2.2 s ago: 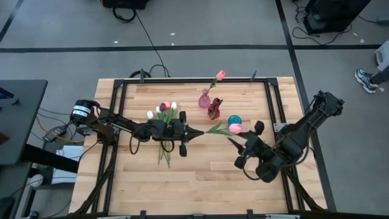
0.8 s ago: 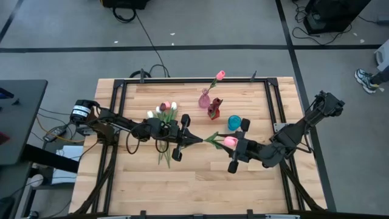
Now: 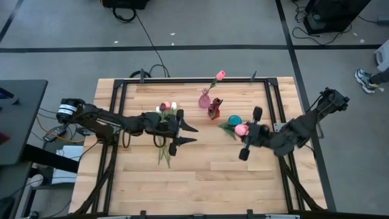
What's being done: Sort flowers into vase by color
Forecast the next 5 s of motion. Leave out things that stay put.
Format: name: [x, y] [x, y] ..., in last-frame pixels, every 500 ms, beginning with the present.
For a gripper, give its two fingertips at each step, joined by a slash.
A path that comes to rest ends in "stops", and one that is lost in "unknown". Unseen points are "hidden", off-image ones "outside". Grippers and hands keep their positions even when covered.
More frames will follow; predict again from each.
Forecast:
pink tulip: [233, 130] [229, 105] [226, 86] [222, 84] [218, 81] [215, 80] [213, 82] hidden [199, 92] stops
robot's left gripper: [198, 132]/[197, 140] [193, 132]/[192, 140] [183, 130]/[183, 138] [181, 129]/[182, 137] [181, 128]/[182, 136] [181, 128]/[182, 136] [181, 128]/[182, 136] [181, 129]/[182, 136] [177, 128]/[179, 135] [167, 130]/[170, 135] [163, 127]/[166, 132]
robot's right gripper: [227, 126]/[228, 126] [222, 103]/[222, 102] [221, 83]/[221, 82] [222, 77]/[222, 76] [213, 76]/[213, 75] [216, 73]/[216, 72] [214, 75]/[215, 74] [209, 78]/[210, 77] [212, 87]/[215, 80] [229, 72]/[234, 64] [225, 85]/[230, 75]

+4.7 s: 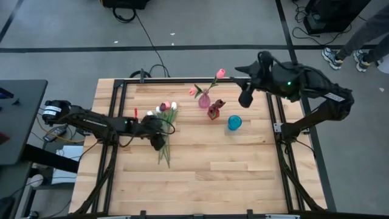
pink tulip: [167, 127] [167, 126] [167, 125] [170, 123] [181, 119] [184, 115] [186, 109] [198, 111] [200, 111] [202, 104] [204, 83]
white tulip: [163, 131] [164, 131] [164, 130] [162, 129] [154, 123] stops
white tulip: [158, 136] [158, 136] [158, 136] [155, 136] [139, 135] stops
dark red tulip: [165, 128] [166, 127] [166, 126] [164, 125] [156, 122] stops
robot's left gripper: [163, 130]/[166, 135] [167, 130]/[170, 135] [169, 129]/[172, 132] [170, 127]/[172, 129] [177, 119]/[177, 119] [180, 123]/[180, 123] [182, 119]/[182, 119] [195, 121]/[195, 121] [197, 121]/[197, 122] [193, 125]/[192, 132] [180, 126]/[180, 132]
robot's right gripper: [230, 78]/[235, 69] [224, 85]/[228, 76] [224, 85]/[228, 76] [223, 87]/[228, 78] [219, 106]/[222, 96] [208, 124]/[210, 115] [198, 126]/[199, 116] [195, 123]/[197, 114] [195, 120]/[195, 116] [197, 107]/[198, 106] [202, 83]/[203, 82]

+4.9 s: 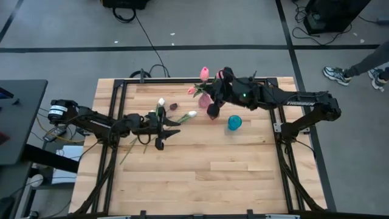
pink tulip: [204, 85] [203, 75] [201, 74] [203, 78] [205, 80] [205, 82] [206, 85] [207, 88] stops
robot's left gripper: [181, 125]/[181, 131] [180, 126]/[180, 132] [180, 127]/[180, 132] [180, 130]/[180, 135] [179, 126]/[180, 131] [179, 126]/[180, 132] [179, 127]/[180, 133] [179, 128]/[179, 133] [170, 126]/[172, 130] [171, 125]/[173, 129] [176, 129]/[176, 129]
robot's right gripper: [201, 87]/[201, 86] [202, 75]/[202, 74] [198, 78]/[199, 77] [205, 81]/[207, 78] [206, 84]/[209, 79] [209, 79]/[212, 73] [206, 73]/[210, 67] [204, 76]/[207, 70] [207, 98]/[210, 91] [208, 111]/[211, 104] [209, 119]/[211, 111]

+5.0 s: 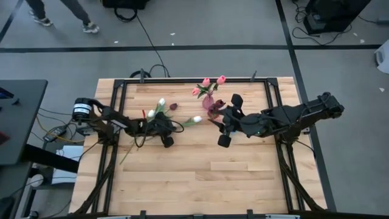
white tulip: [177, 127] [190, 140] [203, 140] [222, 137] [240, 134] [253, 131] [261, 130] [262, 129] [262, 128] [259, 123] [255, 118]
robot's left gripper: [176, 129]/[176, 129] [184, 142]/[184, 142] [196, 142]/[196, 142] [216, 141]/[216, 141] [235, 139]/[235, 140] [247, 135]/[247, 135] [253, 135]/[253, 136] [253, 135]/[253, 135] [241, 128]/[246, 134] [235, 132]/[241, 138] [233, 132]/[239, 138]
robot's right gripper: [209, 119]/[211, 111] [219, 129]/[221, 122] [239, 136]/[240, 132] [229, 147]/[229, 141] [241, 154]/[239, 143] [247, 148]/[245, 139] [244, 146]/[243, 139] [241, 141]/[240, 139] [240, 135]/[240, 134] [243, 119]/[243, 119] [245, 116]/[245, 116]

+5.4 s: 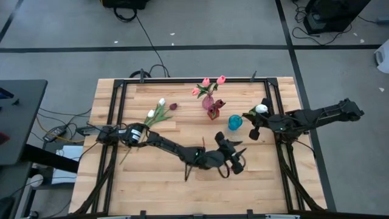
white tulip: [253, 113] [238, 105] [229, 106] [227, 103] stops
dark red tulip: [156, 122] [156, 122] [156, 122] [156, 122] [156, 122] [156, 122] [156, 121] [156, 121] [161, 122] [183, 131] [193, 131]
robot's left gripper: [242, 141]/[246, 148] [233, 142]/[236, 148] [242, 146]/[242, 152] [235, 157]/[235, 159] [196, 139]/[196, 139] [169, 118]/[170, 119] [166, 108]/[170, 113] [168, 110]/[170, 113] [174, 112]/[174, 112] [195, 130]/[195, 131] [198, 129]/[198, 130]
robot's right gripper: [243, 115]/[243, 114] [236, 115]/[237, 112] [238, 110]/[240, 106] [240, 107]/[242, 103] [238, 107]/[239, 103] [230, 109]/[232, 105] [228, 112]/[230, 108] [228, 114]/[229, 110] [230, 115]/[232, 110] [232, 121]/[232, 117] [219, 133]/[219, 127]

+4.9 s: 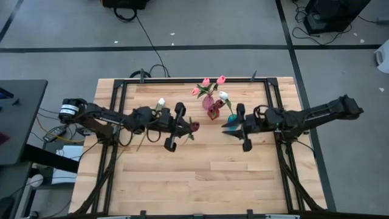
dark red tulip: [191, 131] [203, 131] [212, 133] [228, 119] [245, 105] [244, 91] [240, 76] [230, 72] [222, 78] [223, 86] [229, 89]
robot's left gripper: [197, 128]/[197, 130] [208, 128]/[208, 130] [216, 130]/[216, 131] [217, 126]/[216, 133] [208, 134]/[207, 143] [199, 133]/[199, 141] [199, 132]/[199, 140] [199, 133]/[199, 141] [197, 133]/[198, 141] [194, 128]/[195, 136] [190, 124]/[192, 131]
robot's right gripper: [223, 131]/[222, 126] [210, 138]/[210, 131] [205, 139]/[204, 132] [208, 132]/[208, 131] [231, 115]/[231, 114] [247, 91]/[247, 90] [234, 83]/[235, 82] [221, 84]/[221, 84] [219, 86]/[219, 86] [218, 93]/[218, 90] [221, 97]/[221, 94]

